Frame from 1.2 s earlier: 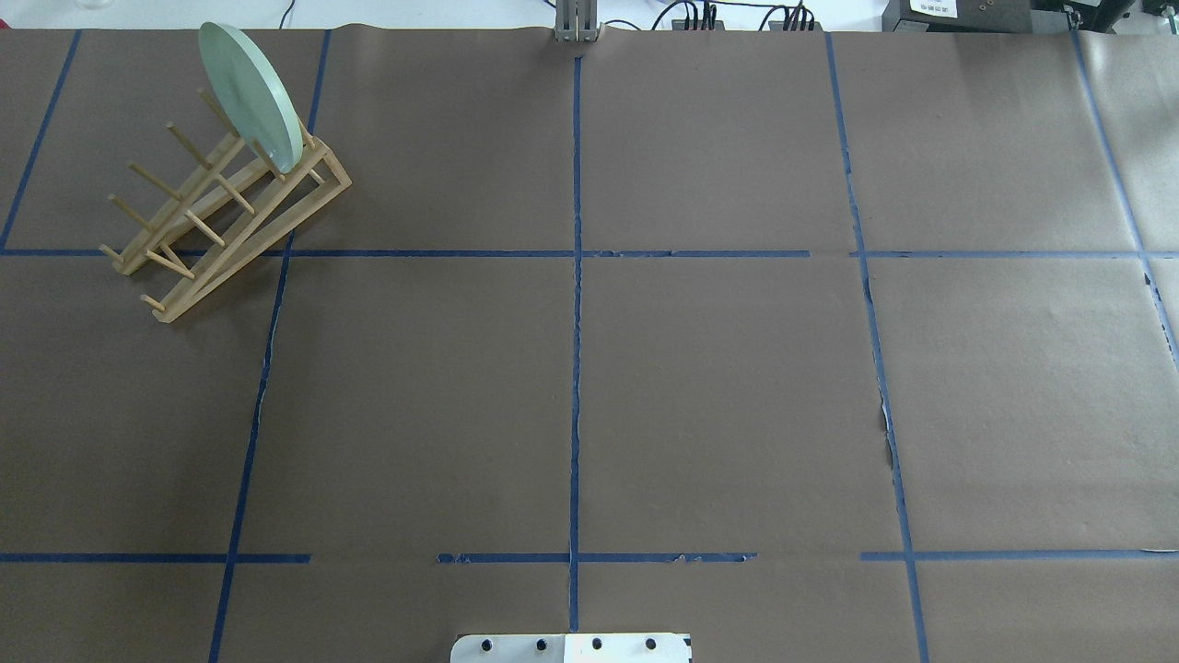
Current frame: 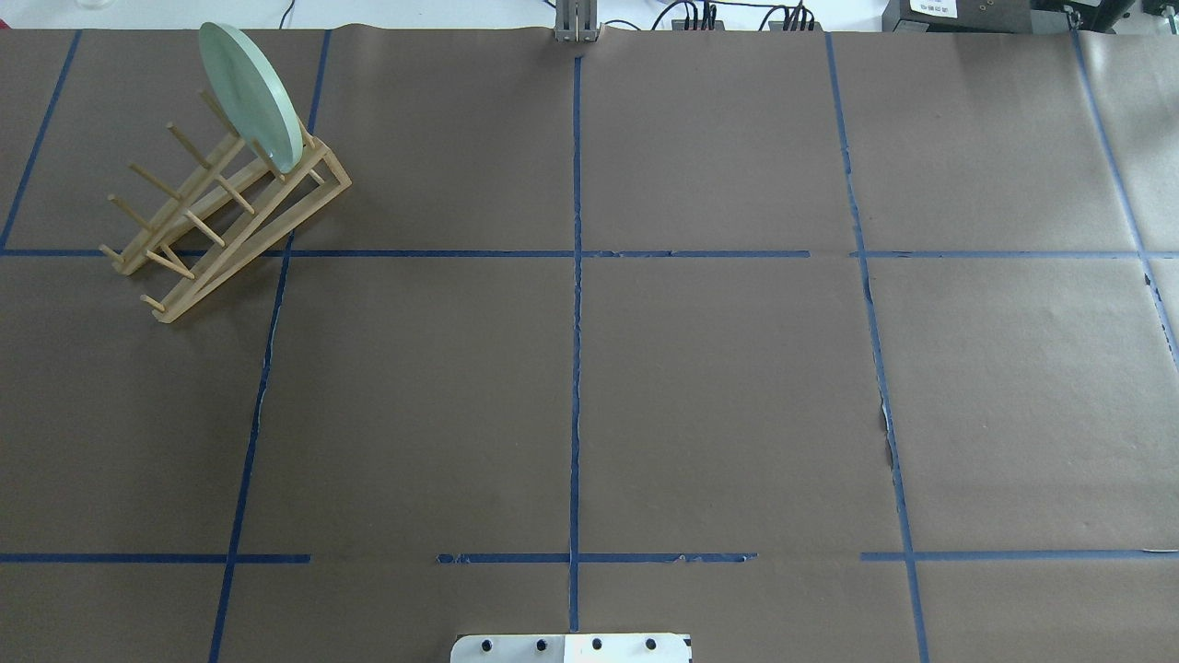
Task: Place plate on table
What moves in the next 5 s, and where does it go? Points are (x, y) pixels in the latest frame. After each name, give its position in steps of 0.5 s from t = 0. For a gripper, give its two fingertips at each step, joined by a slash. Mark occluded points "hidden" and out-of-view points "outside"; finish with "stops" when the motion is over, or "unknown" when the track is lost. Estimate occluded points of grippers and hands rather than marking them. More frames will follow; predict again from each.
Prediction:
robot's left gripper: outside outside (75, 47)/outside (193, 64)/outside (222, 66)/(237, 22) (218, 34)/(222, 20) outside outside (167, 68)/(199, 2) (203, 59)/outside (227, 34)/(234, 20)

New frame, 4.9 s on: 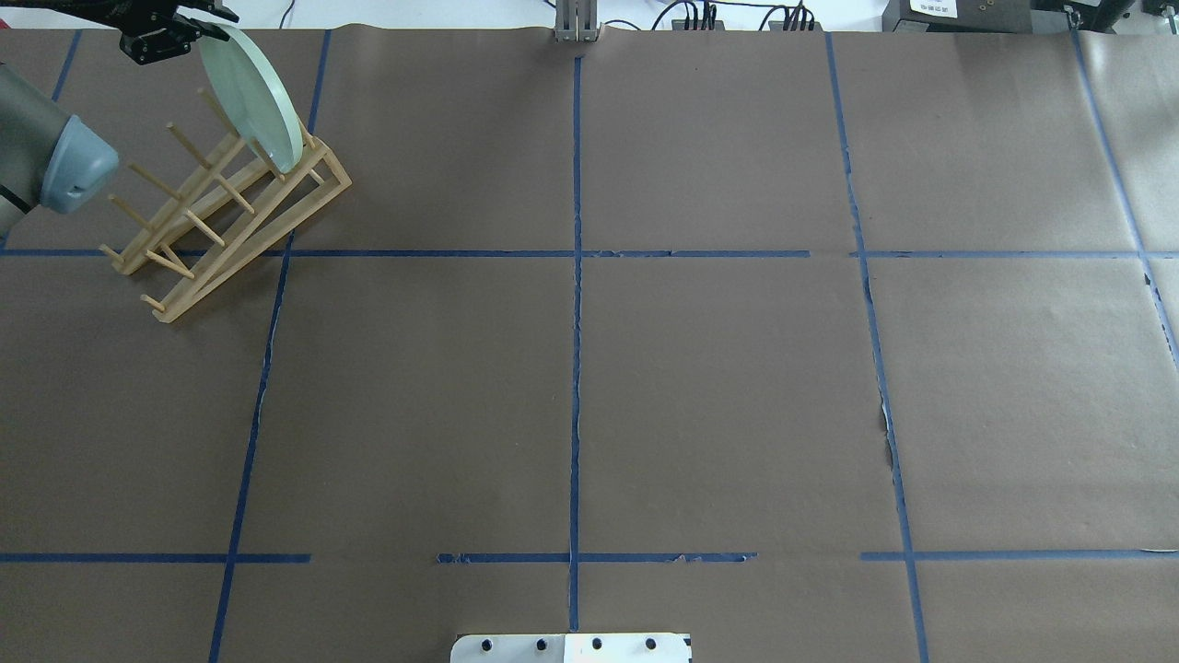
pale green plate: (251, 96) (232, 82) (234, 59) (287, 73) (426, 214) (410, 332) (387, 399) stops
wooden dish rack: (227, 210) (207, 198) (197, 193) stops
robot's left gripper: (225, 37)/(235, 17) (232, 23)/(232, 22) outside outside (460, 146)/(462, 144) (458, 309)/(459, 308) (448, 365)/(459, 362) (359, 256)/(437, 249) (82, 81)/(167, 98) outside outside

